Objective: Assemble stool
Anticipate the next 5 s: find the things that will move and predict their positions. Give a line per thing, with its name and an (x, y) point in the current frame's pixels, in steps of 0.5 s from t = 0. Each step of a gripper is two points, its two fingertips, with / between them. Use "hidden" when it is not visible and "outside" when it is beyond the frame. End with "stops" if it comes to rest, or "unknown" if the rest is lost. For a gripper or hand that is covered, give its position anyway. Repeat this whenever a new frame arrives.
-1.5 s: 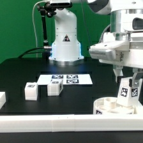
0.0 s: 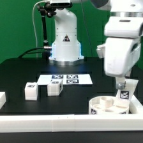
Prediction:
round white stool seat: (109, 108) (110, 108) (111, 108) (114, 108) stops
gripper: (121, 88)/(125, 84) (118, 88)/(127, 85) (118, 88)/(130, 86) (120, 87)/(134, 86) (121, 86)/(135, 87) (123, 86)/(134, 88) (128, 85)/(134, 88) (130, 85)/(133, 89) (130, 79)/(139, 85) (126, 80)/outside (122, 78)/outside

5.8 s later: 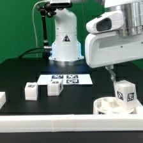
gripper: (119, 81)/outside (122, 81)/(142, 74) (125, 82)/(136, 74) (131, 85)/(128, 77) (133, 88)/(121, 80) (135, 90)/(119, 82) (129, 88)/(121, 84) (124, 88)/(123, 83) (122, 87)/(126, 83) (120, 86)/(128, 84) (119, 86)/(132, 84)

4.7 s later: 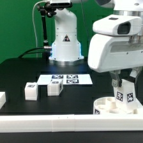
white stool leg: (125, 96) (126, 96) (127, 96) (129, 96) (130, 96) stops
gripper: (119, 86)/(130, 84) (120, 85)/(134, 85) (121, 84)/(136, 85) (123, 84)/(137, 86) (127, 83)/(138, 86) (131, 83)/(139, 87) (133, 81)/outside (132, 78)/outside (127, 79)/outside (126, 80)/outside (108, 76)/(136, 73)

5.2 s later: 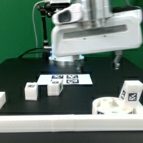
gripper: (91, 72)/(118, 69) (80, 74)/(107, 72) (58, 75)/(83, 74) (42, 75)/(66, 74) (44, 77)/(65, 78) (44, 79)/(64, 80) (47, 80)/(66, 81) (41, 80)/(62, 79) (42, 80)/(63, 79) (45, 83)/(65, 83) (47, 87)/(68, 86)

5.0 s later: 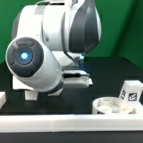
white stool leg: (55, 87) (55, 87) (57, 87) (63, 80) (78, 73) (82, 73) (85, 76) (87, 76) (90, 73) (93, 69) (93, 64)
gripper: (47, 87)/(68, 86) (47, 91)/(67, 90) (52, 91)/(62, 91) (57, 82)/(67, 81) (72, 76)/(83, 76) (74, 78)/(86, 77) (79, 74)/(92, 73) (81, 69)/(94, 68) (82, 70)/(96, 69) (87, 61)/(101, 59) (86, 56)/(100, 54)

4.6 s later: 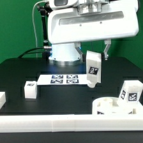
white stool leg: (94, 68) (93, 62) (93, 64) (93, 64) (98, 72) (103, 79) (107, 82) (107, 85) (107, 89) (107, 92) (107, 93)
gripper: (87, 61)/(101, 60) (86, 55)/(101, 53) (86, 56)/(100, 55) (86, 56)/(101, 55) (92, 64)/(107, 63) (95, 70)/(109, 68) (100, 73)/(115, 71) (100, 77)/(115, 75) (100, 81)/(114, 79) (99, 84)/(114, 82) (99, 85)/(114, 84)

